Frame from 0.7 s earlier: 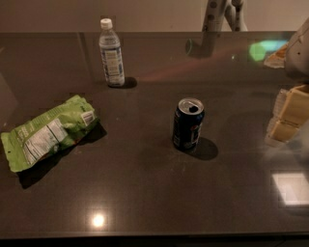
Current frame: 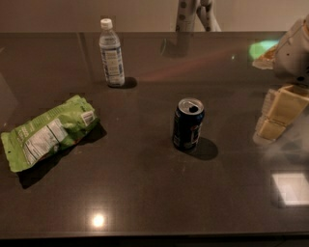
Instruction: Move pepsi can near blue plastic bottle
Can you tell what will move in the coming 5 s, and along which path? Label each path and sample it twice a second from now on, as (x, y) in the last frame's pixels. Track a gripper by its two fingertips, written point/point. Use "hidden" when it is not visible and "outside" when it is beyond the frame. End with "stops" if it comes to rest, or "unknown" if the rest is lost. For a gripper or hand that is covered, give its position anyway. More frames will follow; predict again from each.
blue pepsi can: (188, 124) (188, 124) (188, 124) (188, 124) (188, 124) (186, 121) (180, 109) (171, 91) (160, 75) (153, 70) (147, 70)
robot gripper: (259, 140)/(254, 64) (234, 143)/(228, 72) (215, 147)/(209, 80) (201, 149)/(194, 86) (189, 143)/(185, 96) (184, 130)/(182, 99) (176, 113)/(177, 89) (166, 94)/(169, 72) (154, 76)/(157, 58) (146, 71)/(150, 54) (141, 70)/(145, 54)

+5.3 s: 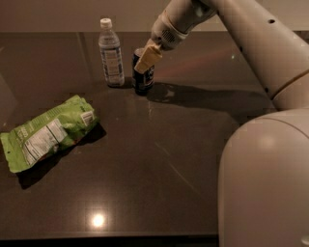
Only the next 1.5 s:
robot gripper: (137, 69)/(142, 54) (135, 73)/(141, 52) (133, 77)/(139, 49) (132, 79)/(139, 47)

